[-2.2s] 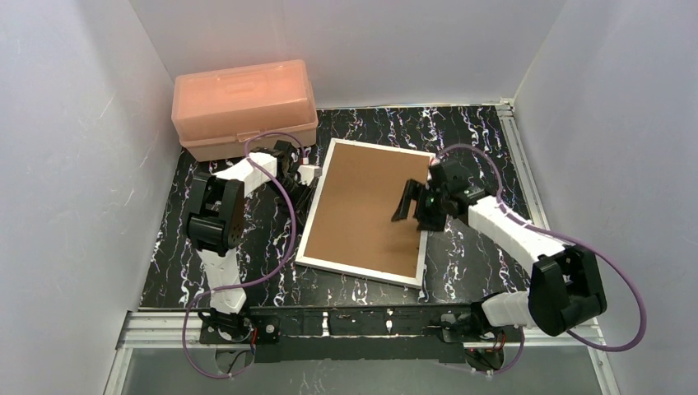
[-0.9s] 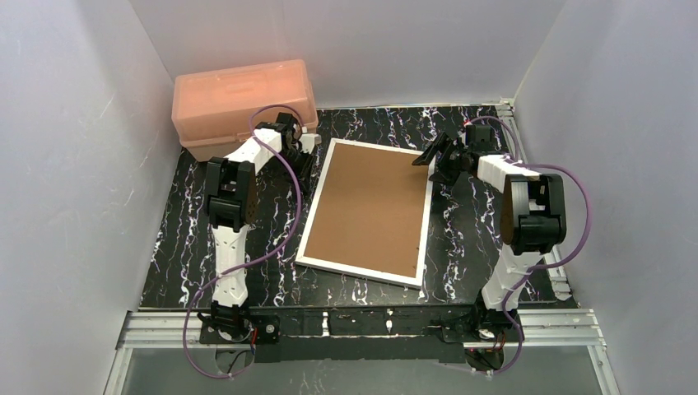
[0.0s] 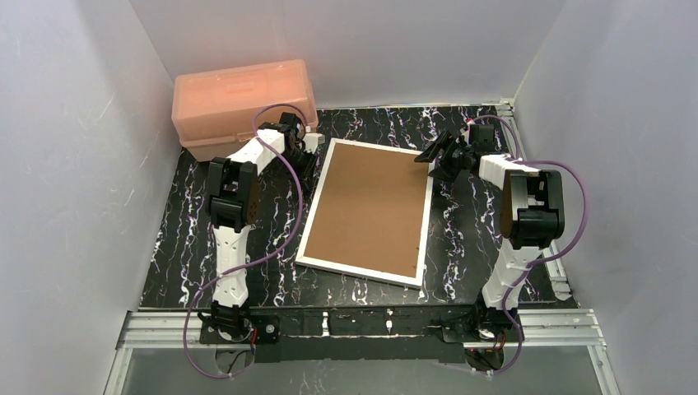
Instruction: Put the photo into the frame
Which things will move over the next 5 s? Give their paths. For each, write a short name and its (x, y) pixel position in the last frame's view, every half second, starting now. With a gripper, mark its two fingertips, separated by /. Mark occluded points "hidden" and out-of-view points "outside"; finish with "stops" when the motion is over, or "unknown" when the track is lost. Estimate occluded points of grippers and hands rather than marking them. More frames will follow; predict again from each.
robot's right gripper: (416, 160)/(429, 173) (415, 160)/(429, 173) (413, 161)/(427, 173) (408, 162)/(425, 171) (406, 164)/(425, 171) (391, 172)/(414, 177) (380, 174)/(403, 176) (380, 169)/(404, 172) (415, 163)/(435, 175) (414, 163)/(432, 175) (411, 160)/(427, 173)

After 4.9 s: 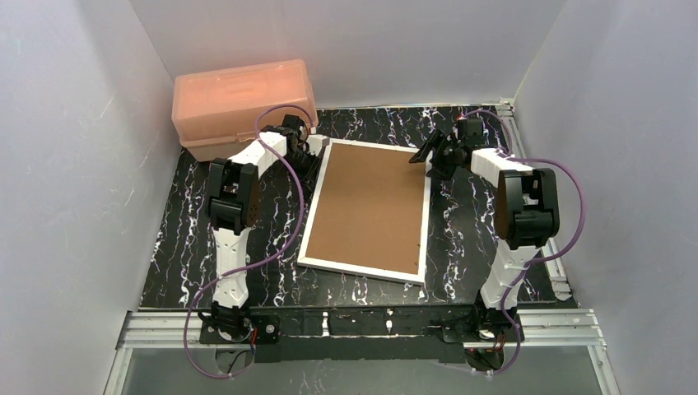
white picture frame with brown backing: (369, 207) (369, 207) (369, 207) (369, 207) (369, 207) (369, 207) (367, 210) (363, 218) (357, 224) (353, 226) (348, 229)
robot's left gripper: (312, 190)/(315, 191) (312, 190)/(315, 192) (312, 191)/(315, 192) (312, 192)/(315, 193) (307, 197)/(312, 200) (280, 240)/(292, 250) (286, 254)/(295, 270) (269, 240)/(281, 254) (254, 206)/(268, 218) (262, 194)/(277, 202) (252, 204)/(263, 208)
robot's right gripper: (411, 161)/(427, 173) (411, 160)/(426, 172) (410, 161)/(425, 173) (402, 163)/(418, 173) (399, 136)/(418, 146) (400, 132)/(420, 141) (406, 142)/(426, 151) (416, 163)/(435, 172) (419, 213)/(440, 224) (411, 247)/(429, 260) (410, 223)/(431, 234)

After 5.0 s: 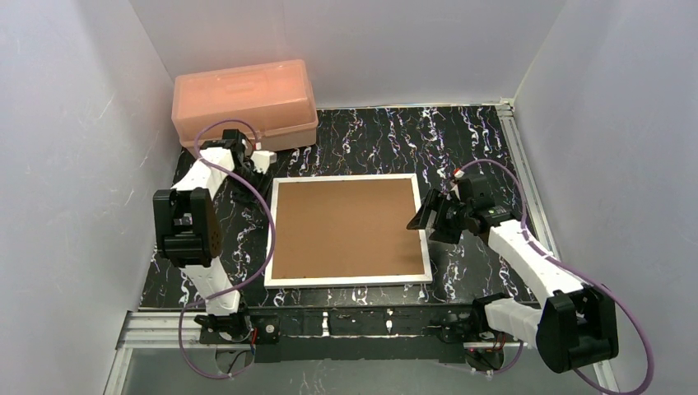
robot's left gripper: (254, 209)/(264, 212) (269, 223)/(273, 224) stops
robot's right gripper: (408, 226)/(429, 236) (402, 229)/(419, 240) (407, 227)/(423, 239) (406, 229)/(423, 240) (405, 229)/(421, 239) (404, 229)/(418, 240) (404, 228)/(418, 239) (409, 221)/(425, 231) (406, 225)/(421, 236) (402, 169)/(416, 180) (402, 179)/(416, 190)

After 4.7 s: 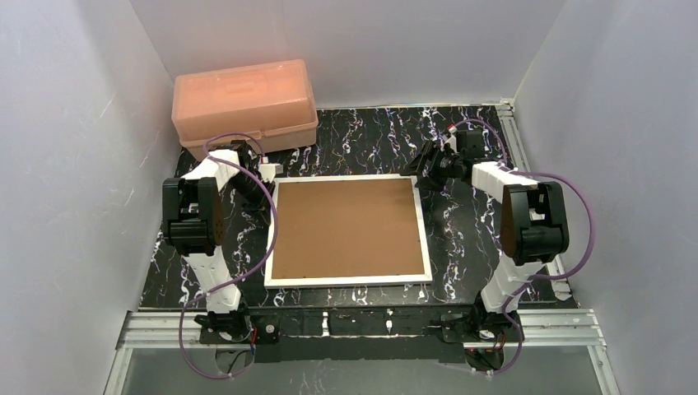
robot's left gripper: (270, 223)/(271, 223) (270, 223)/(271, 223) (270, 223)/(271, 223) (270, 223)/(271, 223) (270, 223)/(271, 223) (270, 223)/(271, 223) (269, 222)/(273, 222) (259, 249)/(269, 261) (268, 265)/(271, 289) (271, 245)/(272, 271) (273, 216)/(276, 239)
robot's right gripper: (402, 173)/(415, 184) (402, 182)/(416, 192) (402, 183)/(416, 193) (401, 182)/(414, 193) (400, 183)/(413, 193) (389, 188)/(403, 197) (384, 164)/(400, 174) (383, 154)/(401, 163) (382, 157)/(400, 165) (372, 163)/(390, 169) (398, 205)/(418, 212)

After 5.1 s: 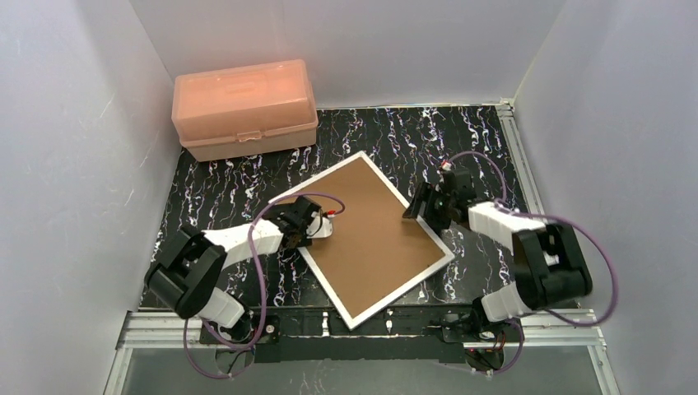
white picture frame with brown backing: (360, 235) (351, 234) (347, 233) (345, 232) stops
robot's left gripper: (276, 210)/(280, 233) (276, 186)/(285, 206) (262, 194)/(281, 211) (269, 243)/(278, 250) (272, 243)/(280, 250) (273, 243)/(280, 249) (273, 243)/(279, 248) (274, 241)/(280, 246) (275, 242)/(281, 246) stops
robot's right gripper: (403, 215)/(423, 222) (395, 237)/(413, 247) (390, 230)/(409, 240) (399, 254)/(417, 265) (396, 270)/(413, 283) (391, 274)/(408, 287) (389, 271)/(405, 282) (388, 274)/(405, 285) (389, 276)/(407, 287) (385, 275)/(402, 287) (382, 278)/(399, 288)

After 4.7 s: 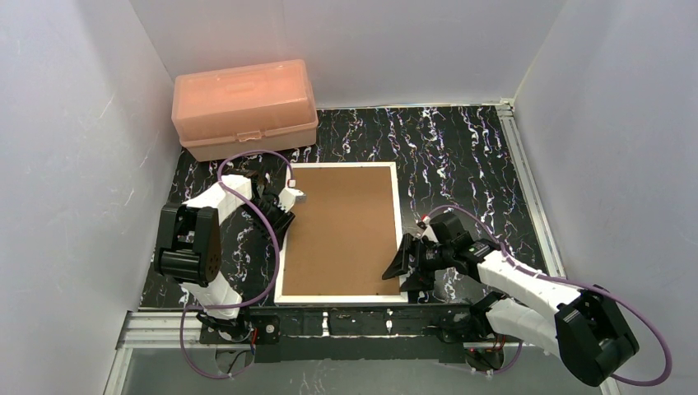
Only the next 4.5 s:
robot's left gripper: (276, 244)/(281, 249) (277, 245)/(281, 249) (267, 251)/(270, 256) (272, 256)/(275, 262) (271, 256)/(275, 262) (272, 255)/(276, 261) (274, 244)/(277, 249) (275, 229)/(279, 234) stops
robot's right gripper: (383, 276)/(399, 288) (382, 278)/(399, 289) (382, 278)/(399, 289) (382, 278)/(399, 289) (378, 277)/(395, 288) (379, 247)/(397, 257) (385, 232)/(404, 242) (381, 216)/(397, 225) (387, 206)/(402, 216) (387, 205)/(402, 215)

